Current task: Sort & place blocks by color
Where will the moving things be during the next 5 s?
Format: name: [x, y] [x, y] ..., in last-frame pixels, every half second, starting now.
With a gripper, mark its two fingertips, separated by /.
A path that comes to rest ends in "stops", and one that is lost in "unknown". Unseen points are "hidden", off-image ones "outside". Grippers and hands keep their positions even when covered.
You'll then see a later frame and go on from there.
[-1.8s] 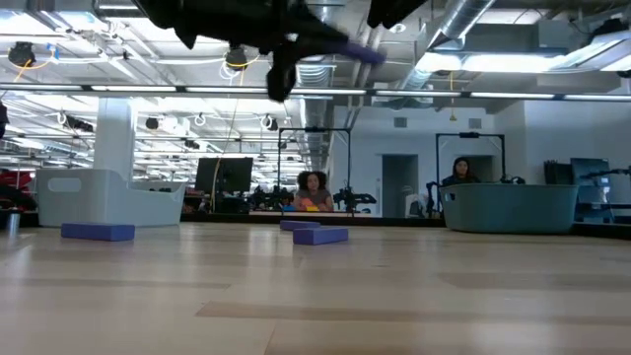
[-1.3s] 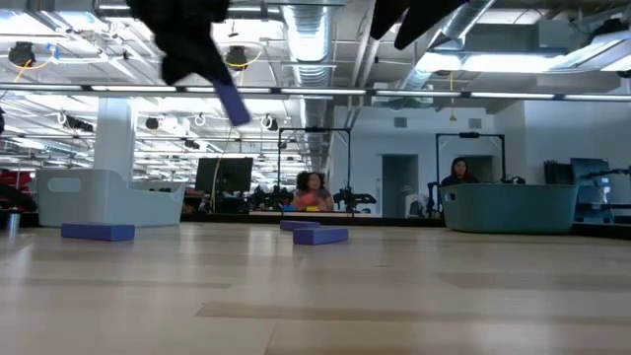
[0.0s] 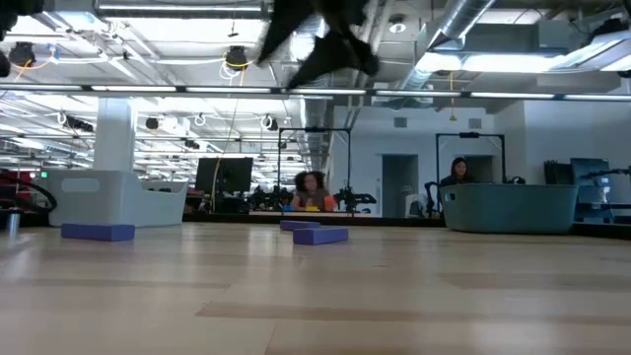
purple block: [320, 236] [320, 236] [320, 236] [320, 236] [316, 235] [293, 192] [275, 121] [271, 66] [282, 78] [281, 90] [267, 77]
robot's left gripper: outside outside outside outside outside [14, 94]/outside [179, 56]/[182, 19] [246, 73]/[249, 37] [278, 92]/[281, 66] [283, 88]/[283, 83] [263, 76]/[263, 73]
robot's right gripper: [262, 62]/[291, 90] [243, 74]/[273, 103] [247, 81]/[270, 104] [298, 217]/[292, 206] [337, 241]/[318, 231] [312, 237]/[313, 237] [275, 97]/[285, 101] [270, 70]/[282, 74] [282, 83]/[293, 87] [285, 82]/[299, 86] [343, 79]/[365, 85]

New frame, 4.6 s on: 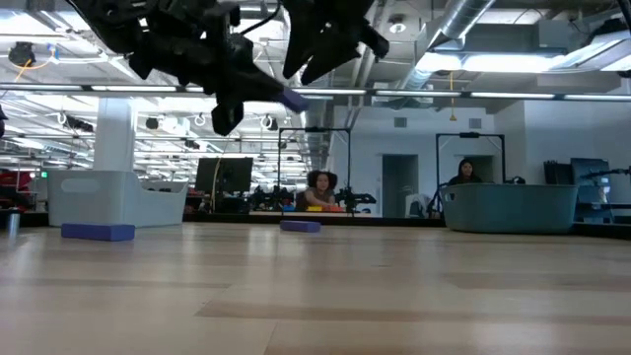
purple block: [280, 93] [263, 73] [267, 56] hidden hidden hidden hidden hidden hidden hidden hidden
robot's left gripper: [281, 96]/[281, 92] [261, 76]/[261, 74] [265, 60]/[266, 57] [172, 73]/[171, 70] outside outside outside [88, 18]/outside [121, 12]/outside [129, 25]/outside [139, 35]/[123, 12]
robot's right gripper: [287, 77]/[304, 84] [349, 81]/[370, 90] [349, 39]/[363, 61] [389, 57]/[400, 80] [377, 71]/[385, 92] [361, 83]/[370, 102] [340, 90]/[353, 115] [305, 159]/[327, 170] [294, 180]/[317, 187] [292, 206]/[316, 210] [293, 220]/[316, 225]

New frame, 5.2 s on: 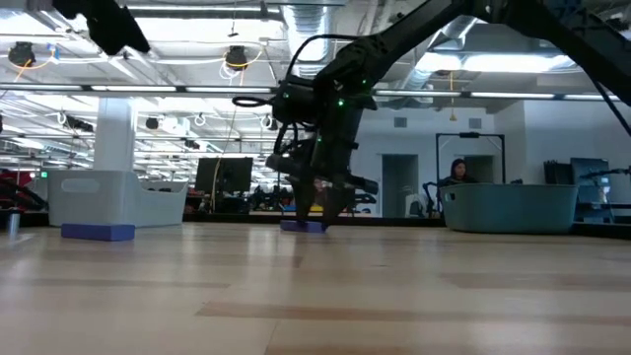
purple block: [303, 226] [305, 226] [309, 172] [313, 117] [318, 69] [323, 49] [316, 48] [303, 53] [313, 209] [344, 241] [338, 229]
robot's left gripper: [148, 51]/[133, 32] [199, 60]/[190, 41] [205, 83]/[201, 66] [238, 72]/[242, 49] [289, 64]/[297, 33] [305, 72]/[313, 43] [318, 46]/[318, 46] [302, 49]/[302, 49] [213, 60]/[213, 60] [164, 51]/[164, 51] [155, 49]/[155, 49]
robot's right gripper: [297, 226]/[321, 230] [308, 228]/[320, 231] [327, 234]/[338, 235] [317, 157]/[328, 159] [331, 82]/[342, 84] [337, 61]/[347, 62] [335, 55]/[345, 56] [327, 51]/[343, 54] [310, 40]/[334, 48] [309, 111]/[330, 120] [331, 218]/[363, 220]

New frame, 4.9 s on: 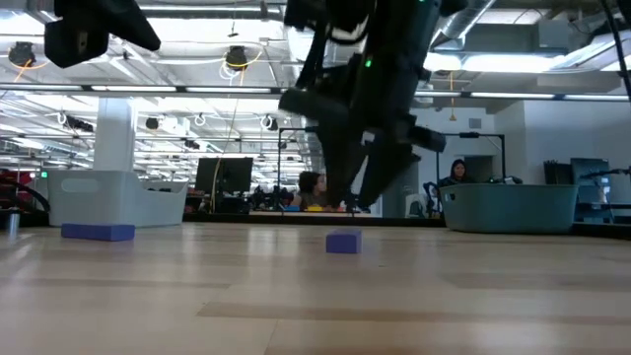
purple block: [344, 241] [315, 183] [286, 126] [256, 69] hidden hidden hidden hidden hidden hidden hidden
robot's left gripper: [158, 46]/[158, 46] [131, 74]/[132, 70] [124, 91]/[127, 80] [141, 75]/[143, 61] outside outside outside outside outside outside [186, 34]/[185, 23]
robot's right gripper: [334, 205]/[364, 208] [327, 250]/[367, 253] [308, 221]/[321, 223] [236, 67]/[247, 77] outside outside outside outside outside outside outside

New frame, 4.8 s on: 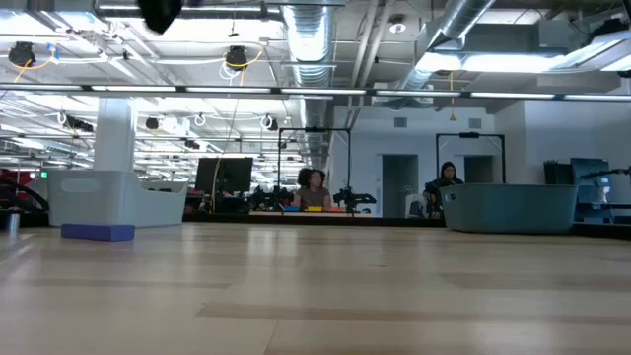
robot's left gripper: outside [39, 42]/[29, 25] outside outside outside outside [13, 77]/outside [17, 77]/outside [37, 76]/[13, 48] [49, 74]/[32, 47] [76, 57]/[62, 24]
robot's right gripper: outside outside [203, 10]/[226, 47] [124, 114]/[160, 142] [95, 209]/[146, 208] [141, 224]/[180, 225] [157, 242]/[182, 242] [98, 208]/[139, 215] [115, 268]/[151, 259] [180, 232]/[182, 232] [280, 177]/[280, 177]

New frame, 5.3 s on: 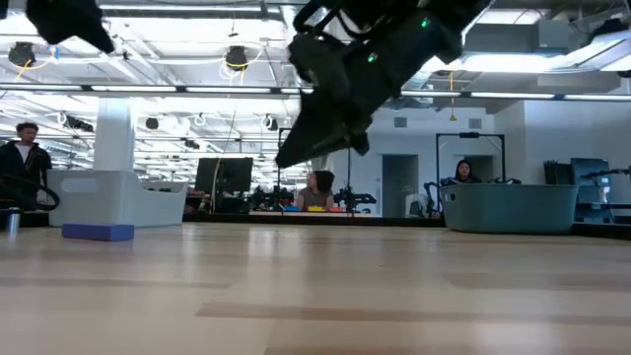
purple block: [98, 232] [98, 232] [98, 232] [117, 229] [136, 227] [189, 143] [242, 59] [251, 12] [251, 11] [204, 49] [47, 89]
robot's left gripper: [111, 49]/[99, 19] [150, 50]/[135, 23] [147, 40]/[131, 17] [118, 50]/[96, 30] [124, 54]/[114, 33] [130, 62]/[143, 38] [161, 55]/[178, 24] [216, 29]/outside [250, 8]/outside [220, 55]/[220, 51] [25, 86]/[21, 82]
robot's right gripper: [283, 160]/[284, 161] [186, 136]/[202, 148] [92, 183]/[135, 187] [91, 235]/[136, 236] [145, 224]/[155, 225] [219, 107]/[222, 108] [267, 66]/[269, 68] [273, 13]/[275, 17] [274, 7]/[276, 9] [278, 13]/[295, 27] [330, 27]/[346, 41]

